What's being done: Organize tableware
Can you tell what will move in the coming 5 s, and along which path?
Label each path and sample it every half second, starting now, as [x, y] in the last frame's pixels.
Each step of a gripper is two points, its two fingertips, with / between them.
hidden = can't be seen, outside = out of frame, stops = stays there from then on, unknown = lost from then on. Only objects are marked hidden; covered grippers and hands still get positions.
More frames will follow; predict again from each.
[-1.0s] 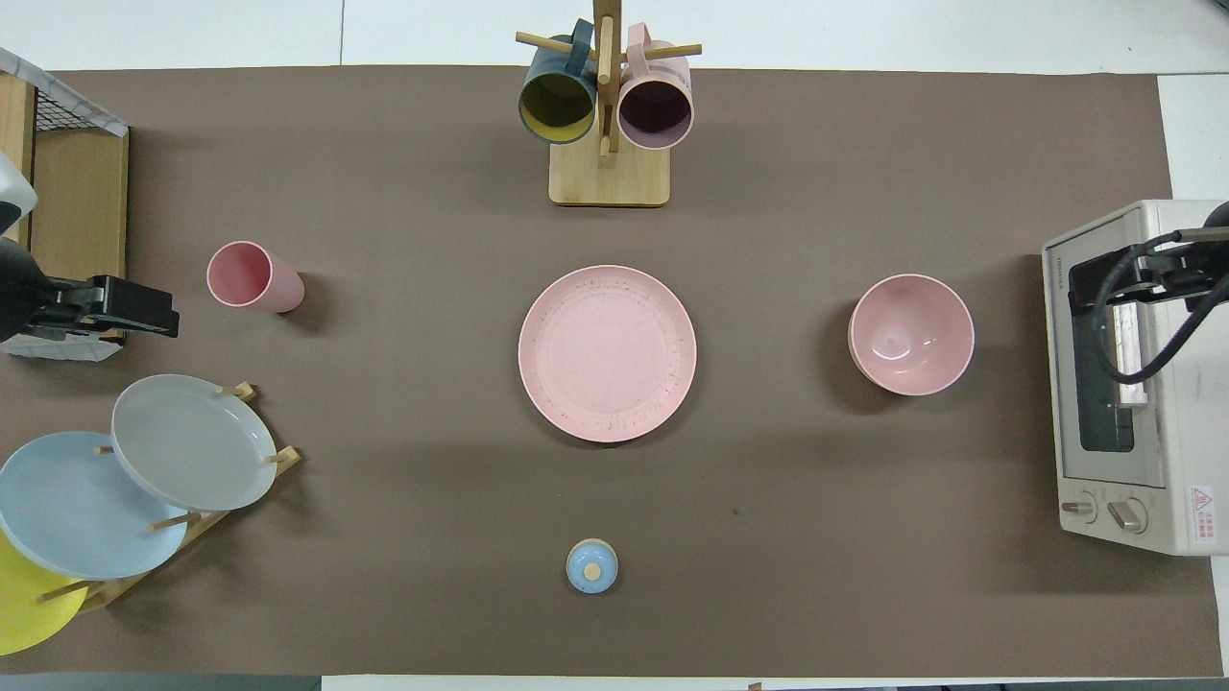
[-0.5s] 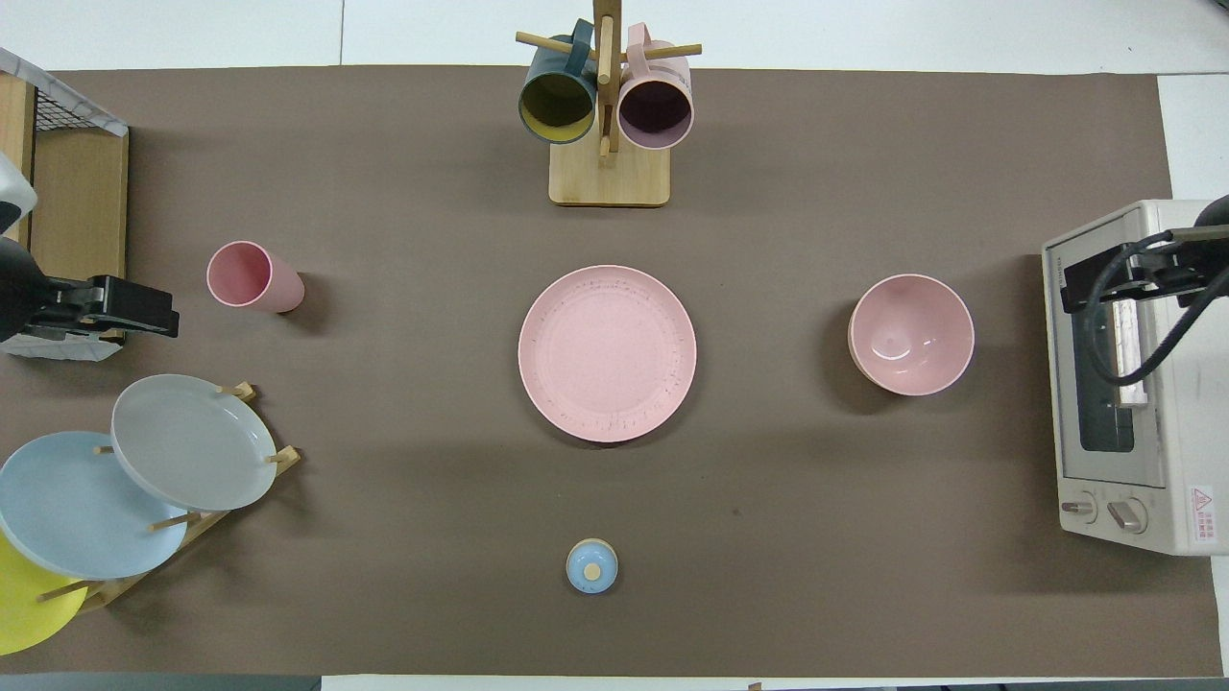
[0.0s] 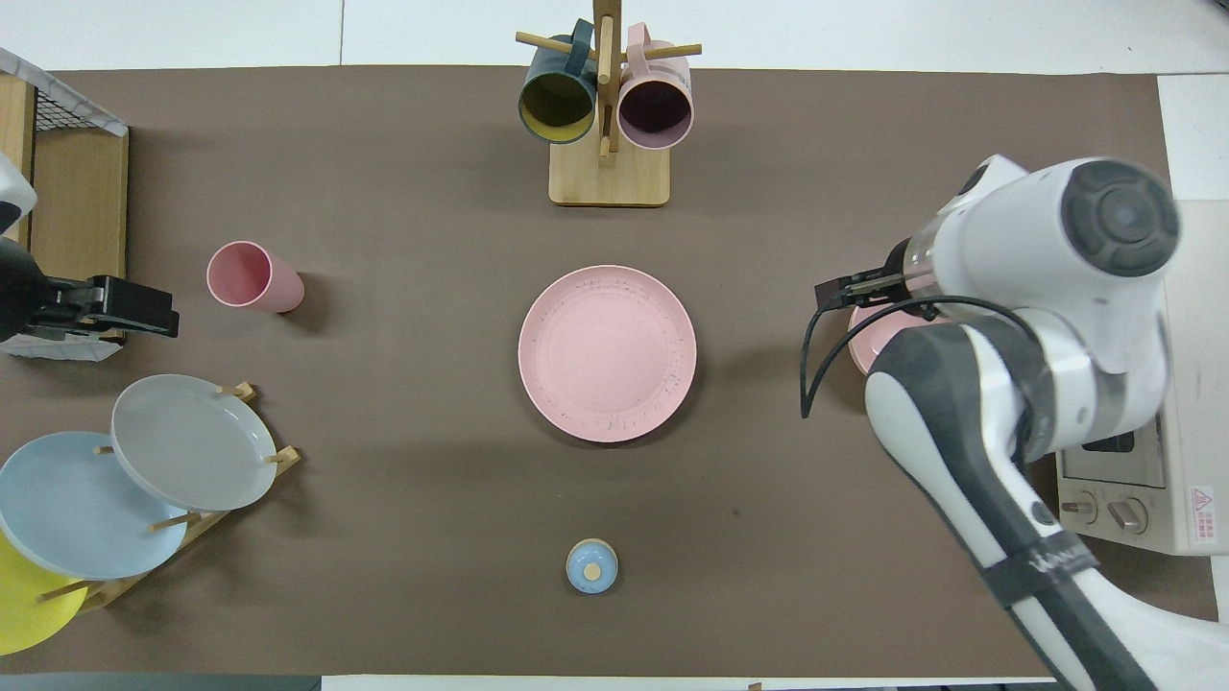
pink bowl: [910, 334] [910, 334] [908, 327] [845, 324] [670, 342] [605, 353] [603, 360] stops
pink cup: [253, 276] [253, 276] [253, 276] [253, 276] [253, 276] [253, 276] [253, 276] [253, 276] [264, 268] [287, 248] [511, 288]
robot's left gripper: [163, 321]/[57, 325] [163, 321]/[57, 325] [163, 322]/[55, 325] [162, 322]/[55, 326] [180, 300]/[80, 305] [284, 253]/[209, 265] [300, 247]/[227, 259] [303, 262]/[251, 270] [276, 266]/[272, 266] [313, 232]/[309, 233] [552, 267]/[548, 269]
robot's right gripper: [909, 282]/[832, 296] [875, 327]/[812, 338] [844, 344]/[833, 346] [804, 333]/[800, 334] [577, 357]/[572, 357] [544, 356]/[540, 357] [550, 363]/[545, 363] [572, 347]/[527, 347] [875, 238]/[780, 246] [1083, 310]/[979, 320] [1164, 309]/[1064, 320]

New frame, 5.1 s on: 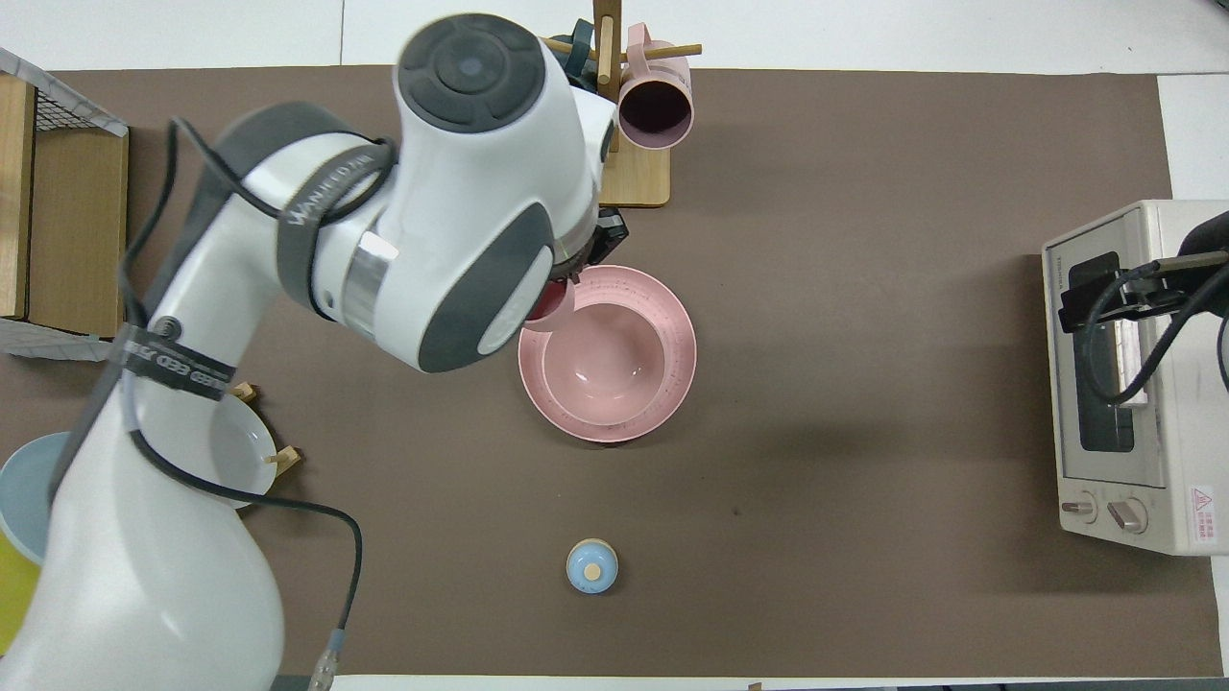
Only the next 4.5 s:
pink cup: [543, 294] hidden hidden hidden hidden [595, 353] stops
robot's left gripper: [572, 274]/[568, 275] [604, 309]/[601, 311] [620, 327]/[617, 328] [621, 332]/[615, 334] [630, 313]/[577, 339] [452, 273]/[362, 307] [154, 288]/[48, 304] [153, 307]/[47, 320] [163, 329]/[57, 345] [183, 321]/[78, 336]
robot's right gripper: [1169, 308]/[1068, 319] [1172, 300]/[1069, 313] [1192, 303]/[1089, 313] [1203, 304]/[1099, 312] stops

